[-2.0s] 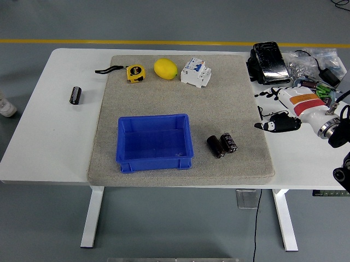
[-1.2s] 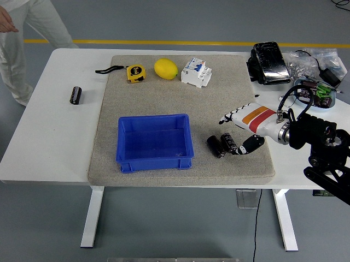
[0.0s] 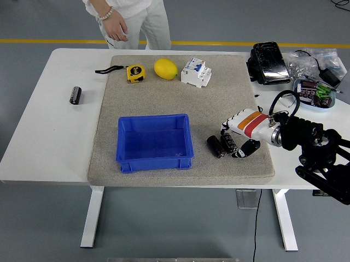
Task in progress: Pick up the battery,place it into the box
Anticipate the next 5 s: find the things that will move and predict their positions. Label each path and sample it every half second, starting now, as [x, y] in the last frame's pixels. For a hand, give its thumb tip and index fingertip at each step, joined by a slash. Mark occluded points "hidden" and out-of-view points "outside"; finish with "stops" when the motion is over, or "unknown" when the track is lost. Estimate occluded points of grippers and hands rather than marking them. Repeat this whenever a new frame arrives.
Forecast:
black cylindrical battery: [229, 143] [231, 145] [231, 140] [212, 122] [172, 124] [153, 145] stops
right robot hand: [232, 156]/[222, 134] [236, 154]/[227, 135] [236, 149]/[226, 129] [217, 133]/[207, 112] [178, 135]/[165, 113] [165, 137]/[144, 109] [182, 129]/[162, 97] [208, 141]/[194, 117] [221, 153]/[201, 128] [219, 160]/[201, 135] [220, 161]/[203, 140]

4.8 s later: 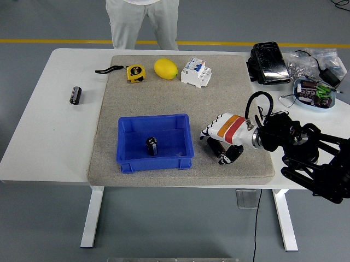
dark brown cylindrical battery: [216, 147] [217, 147] [210, 131] [198, 117] [180, 122] [168, 136] [164, 141] stops
right robot hand: [219, 163]/[201, 139] [220, 159]/[207, 141] [213, 144]/[201, 126] [201, 130]/[189, 112] [183, 134]/[169, 115] [178, 139]/[155, 114] [185, 124]/[162, 89] [202, 107]/[189, 69] [218, 102]/[220, 67] [228, 92]/[240, 67] [231, 91]/[243, 70]

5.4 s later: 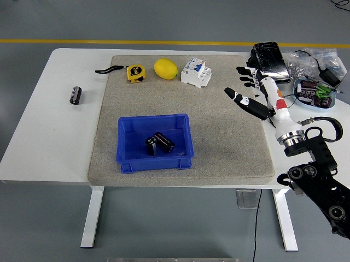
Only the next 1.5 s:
right robot hand: [225, 90]/[237, 68] [209, 98]/[219, 74] [181, 119]/[189, 86] [190, 105]/[198, 73]

